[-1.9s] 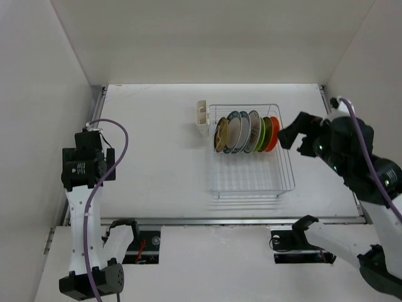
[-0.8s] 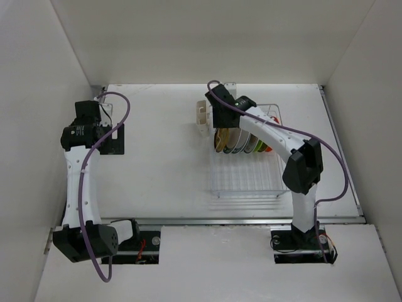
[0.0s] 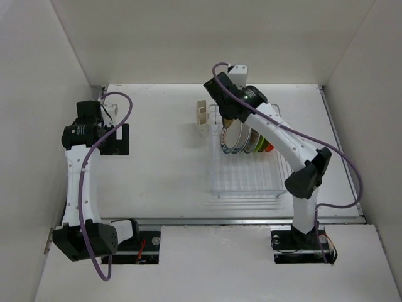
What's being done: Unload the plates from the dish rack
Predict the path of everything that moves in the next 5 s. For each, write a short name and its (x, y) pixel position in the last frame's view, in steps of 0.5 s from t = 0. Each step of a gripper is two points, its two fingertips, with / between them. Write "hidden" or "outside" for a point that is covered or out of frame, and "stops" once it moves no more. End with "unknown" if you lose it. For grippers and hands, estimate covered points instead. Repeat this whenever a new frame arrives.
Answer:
yellow patterned plate: (229, 111) (171, 153) (153, 172) (152, 176) stops
white plate with teal rim: (231, 132) (231, 132) (231, 132) (231, 132) (231, 132) (233, 127) (236, 117) (200, 132) (172, 146) (170, 146) (169, 144)
robot's left gripper: (99, 152)/(126, 152) (95, 154)/(122, 151) (92, 154)/(119, 150) (93, 153)/(120, 152) (131, 156)/(150, 163) (143, 164)/(161, 172) (122, 157)/(146, 164) (135, 146)/(157, 152) (148, 150)/(165, 156) (155, 155)/(158, 156) (153, 153)/(156, 154)
robot's right gripper: (237, 106)/(238, 106) (172, 138)/(173, 138) (159, 168)/(162, 167) (167, 161)/(183, 158) (222, 122)/(240, 125) (238, 131)/(240, 131) (246, 112)/(247, 112) (213, 132)/(214, 132) (184, 143)/(185, 142) (182, 141)/(182, 140) (179, 140)/(181, 139)

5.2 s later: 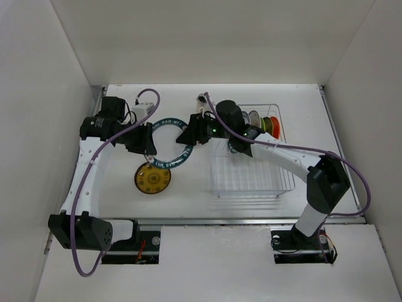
white plate with teal rim: (168, 143) (165, 140) (158, 131) (154, 123) (154, 128) stops
white plate with teal rim: (239, 132) (239, 132) (239, 132) (239, 132) (239, 132) (239, 132) (239, 132) (241, 129) (236, 119) (196, 119) (175, 122)
robot's left gripper: (153, 151)/(156, 152) (153, 149)/(154, 149) (148, 141)/(150, 141) (146, 128)/(147, 127) (142, 140)/(147, 136) (134, 147)/(147, 138) (114, 137)/(133, 133) (111, 145)/(132, 144) (120, 144)/(140, 145) (149, 130)/(164, 132) (148, 128)/(164, 126)
robot's right gripper: (176, 141)/(183, 138) (177, 138)/(192, 136) (198, 111)/(219, 114) (216, 106)/(239, 112) (224, 112)/(247, 117) (241, 121)/(255, 125) (245, 124)/(256, 126) (249, 127)/(249, 127) (256, 113)/(256, 113) (213, 104)/(213, 104) (189, 118)/(189, 118)

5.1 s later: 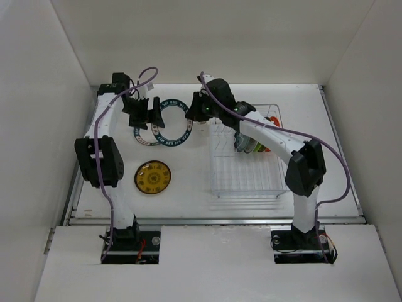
white plate with teal rim: (171, 123) (172, 126) (170, 125) (170, 124) (161, 124) (160, 124) (161, 127) (163, 125) (155, 122) (152, 127) (149, 130)
robot's left gripper: (148, 128)/(164, 126) (156, 129)/(158, 129) (153, 130)/(155, 129) (155, 130)/(156, 130) (161, 125)/(165, 124) (159, 125)/(161, 124) (162, 130)/(164, 128) (163, 128)/(166, 126) (151, 124)/(155, 121) (147, 131)/(151, 128) (137, 135)/(153, 127)
robot's right gripper: (187, 116)/(187, 116) (187, 118)/(187, 118) (184, 118)/(184, 118) (185, 116)/(185, 116) (175, 115)/(175, 115) (173, 116)/(173, 116) (170, 121)/(173, 121) (168, 122)/(183, 124) (179, 111)/(196, 114) (184, 106)/(203, 107) (185, 105)/(204, 106)

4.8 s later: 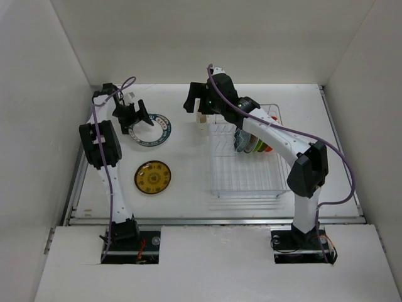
white plate with teal rim: (151, 130) (148, 131) (143, 133) (147, 134) stops
blue patterned plate: (242, 135) (242, 135) (242, 135) (242, 135) (242, 135) (242, 135) (241, 131) (232, 114) (173, 141) (152, 162) (151, 172)
robot's left gripper: (139, 134)/(153, 125) (133, 133)/(153, 132) (123, 130)/(144, 133) (122, 134)/(143, 135) (120, 132)/(141, 133) (99, 129)/(124, 128) (104, 147)/(128, 147) (103, 145)/(127, 145) (91, 150)/(115, 146) stops
robot's right gripper: (185, 105)/(204, 107) (194, 101)/(215, 102) (199, 98)/(221, 100) (200, 98)/(221, 100) (206, 102)/(228, 104) (242, 119)/(253, 121) (249, 132)/(249, 132) (246, 107)/(248, 107) (175, 143)/(176, 143) (155, 161)/(157, 161) (157, 168)/(171, 166)

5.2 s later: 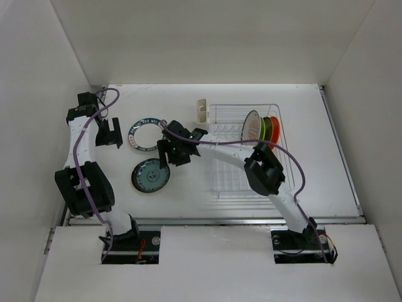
white plate with orange sunburst: (251, 131) (251, 131) (251, 131) (252, 130) (256, 119) (214, 105) (152, 116) (148, 132) stops
robot's left gripper: (93, 151)/(118, 147) (94, 152)/(119, 148) (98, 153)/(122, 150) (98, 153)/(123, 150) (100, 153)/(124, 150) (102, 153)/(126, 150) (91, 157)/(114, 150) (91, 157)/(115, 150) stops
robot's right gripper: (161, 168)/(176, 165) (161, 169)/(177, 164) (244, 106)/(257, 109) (260, 123)/(264, 123) (266, 114)/(266, 114) (242, 92)/(242, 92) (167, 116)/(167, 116) (158, 126)/(166, 129) (155, 134)/(171, 139) (154, 129)/(170, 133) (156, 129)/(172, 132)

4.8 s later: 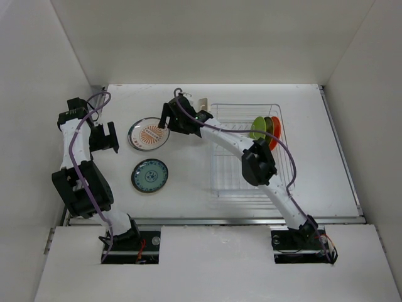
robot's left gripper: (93, 158)/(117, 151) (94, 158)/(117, 152) (94, 158)/(118, 152) (105, 157)/(127, 153) (108, 146)/(130, 144) (114, 142)/(135, 141) (114, 142)/(135, 141) (113, 142)/(134, 141) (113, 143)/(134, 142) (102, 134)/(126, 133) (94, 150)/(120, 150)
robot's right gripper: (160, 126)/(176, 130) (154, 131)/(169, 135) (157, 135)/(173, 138) (169, 133)/(180, 134) (173, 130)/(175, 130) (170, 130)/(172, 130) (173, 131)/(173, 131) (167, 135)/(168, 135) (173, 139)/(175, 139) (191, 100)/(213, 103) (252, 118)/(263, 121)

